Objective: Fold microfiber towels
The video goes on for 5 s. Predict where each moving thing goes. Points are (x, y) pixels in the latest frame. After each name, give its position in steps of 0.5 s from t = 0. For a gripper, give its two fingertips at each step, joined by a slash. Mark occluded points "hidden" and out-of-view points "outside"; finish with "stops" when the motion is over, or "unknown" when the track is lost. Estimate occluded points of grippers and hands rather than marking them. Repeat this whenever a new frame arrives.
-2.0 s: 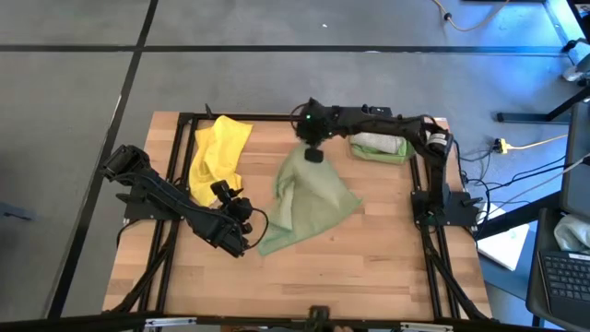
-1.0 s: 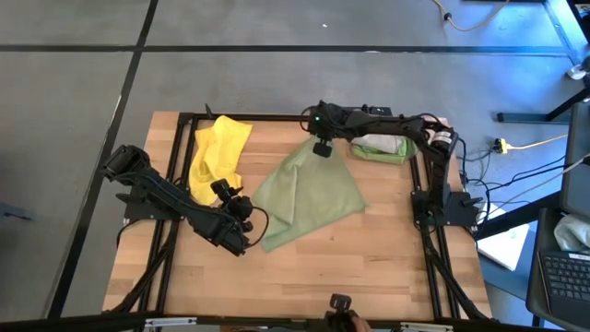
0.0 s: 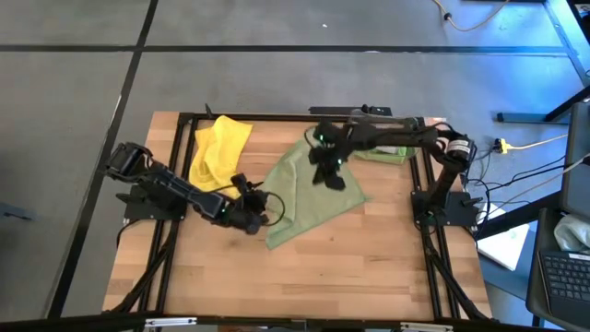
light green microfiber towel: (310, 190) (310, 190) (309, 192) (312, 195) (313, 196) (315, 199) (320, 210) stops
robot's left gripper: (264, 183)/(269, 192) (267, 173)/(271, 183) (254, 173)/(258, 182) (246, 158)/(249, 167) (267, 195)/(267, 206) (258, 193)/(259, 203) (240, 182)/(241, 192) (245, 188)/(246, 198) (252, 190)/(254, 201) (278, 191)/(280, 203) (284, 208)/(283, 221)
robot's right gripper: (313, 184)/(312, 182) (324, 208)/(324, 205) (329, 217)/(329, 214) (335, 221)/(334, 219) (335, 221)/(334, 219) (335, 222)/(335, 219) (354, 235)/(353, 232) (346, 223)/(345, 221) (331, 234)/(330, 231) (313, 262)/(311, 259) (294, 270)/(293, 265)

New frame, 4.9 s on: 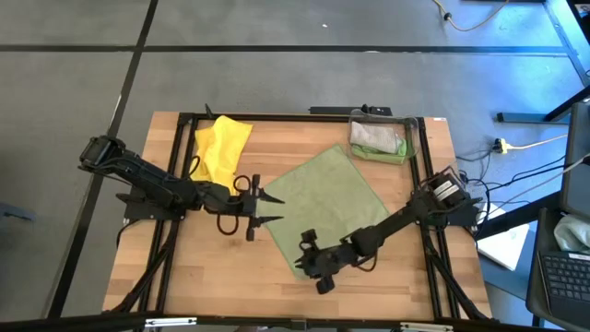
light green microfiber towel: (322, 210) (322, 210) (322, 210) (322, 210) (322, 210) (317, 224) (315, 228) (321, 223) (325, 223) stops
robot's left gripper: (285, 204)/(284, 217) (283, 215)/(281, 228) (283, 213)/(281, 227) (284, 211)/(282, 224) (283, 211)/(282, 224) (284, 209)/(282, 222) (284, 209)/(282, 222) (284, 209)/(282, 222) (284, 209)/(282, 222) (276, 197)/(276, 208) (267, 192)/(267, 200)
robot's right gripper: (296, 267)/(295, 264) (292, 282)/(291, 269) (299, 284)/(298, 273) (301, 278)/(301, 272) (300, 275)/(300, 275) (297, 289)/(297, 288) (296, 289)/(296, 288) (323, 262)/(323, 262) (333, 263)/(333, 263) (333, 272)/(334, 271) (332, 280)/(332, 279)

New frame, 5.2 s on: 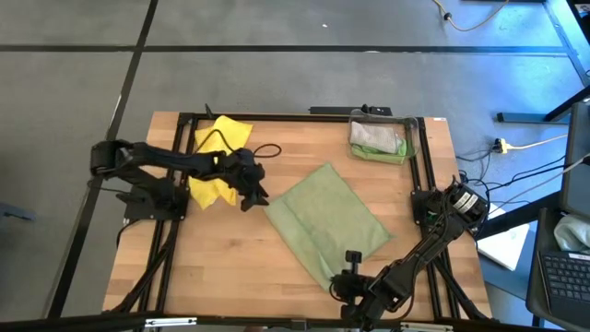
robot's left gripper: (268, 197)/(268, 204) (269, 203)/(271, 209) (271, 205)/(272, 211) (274, 197)/(275, 204) (269, 205)/(270, 212) (275, 204)/(276, 211) (277, 200)/(279, 207) (278, 209)/(278, 218) (273, 209)/(274, 215) stops

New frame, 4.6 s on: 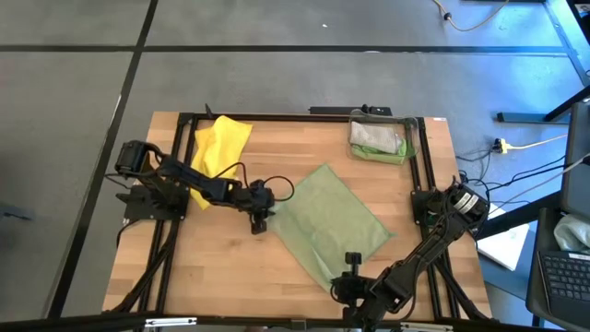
light green microfiber towel: (328, 227) (327, 228) (325, 229) (323, 231) (323, 231) (324, 230) (317, 231) stops
robot's left gripper: (273, 210)/(273, 214) (274, 211)/(274, 213) (271, 221)/(271, 222) (270, 226)/(270, 227) (271, 224)/(271, 224) (274, 216)/(274, 216) (260, 229)/(260, 232) (259, 230)/(260, 234) (259, 224)/(259, 235) (258, 215)/(260, 226) (282, 227)/(278, 239)

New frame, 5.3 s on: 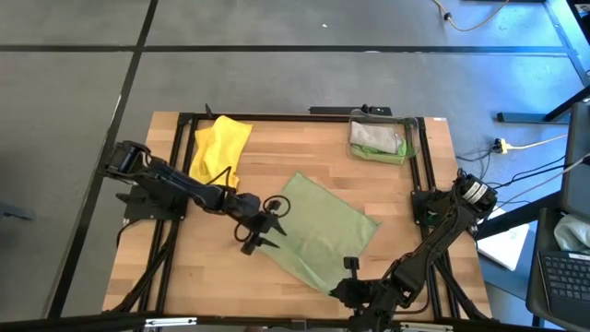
robot's left gripper: (286, 236)/(279, 247) (298, 248)/(291, 258) (279, 242)/(272, 251) (274, 228)/(268, 238) (267, 227)/(262, 237) (264, 225)/(259, 234) (266, 224)/(261, 234) (267, 223)/(262, 233) (262, 219)/(257, 229) (264, 220)/(260, 230) (263, 225)/(260, 230)

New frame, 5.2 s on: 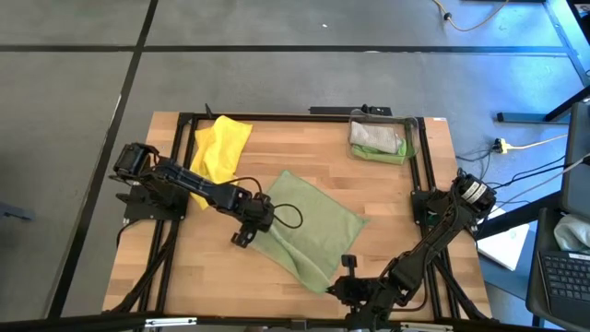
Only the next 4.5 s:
light green microfiber towel: (305, 231) (303, 231) (304, 238) (310, 240) (314, 235) (314, 232) (315, 231) stops
robot's left gripper: (262, 227)/(261, 228) (252, 227)/(252, 227) (248, 232)/(248, 232) (252, 226)/(252, 226) (268, 208)/(268, 208) (276, 196)/(276, 196) (277, 194)/(277, 194) (280, 192)/(280, 192) (282, 185)/(282, 185) (283, 186)/(283, 186)
robot's right gripper: (327, 292)/(327, 291) (324, 299)/(324, 298) (324, 310)/(324, 309) (333, 306)/(333, 305) (343, 281)/(343, 281) (350, 263)/(350, 263) (356, 252)/(357, 251) (356, 248)/(357, 247) (364, 238)/(364, 237) (364, 237)/(364, 237)

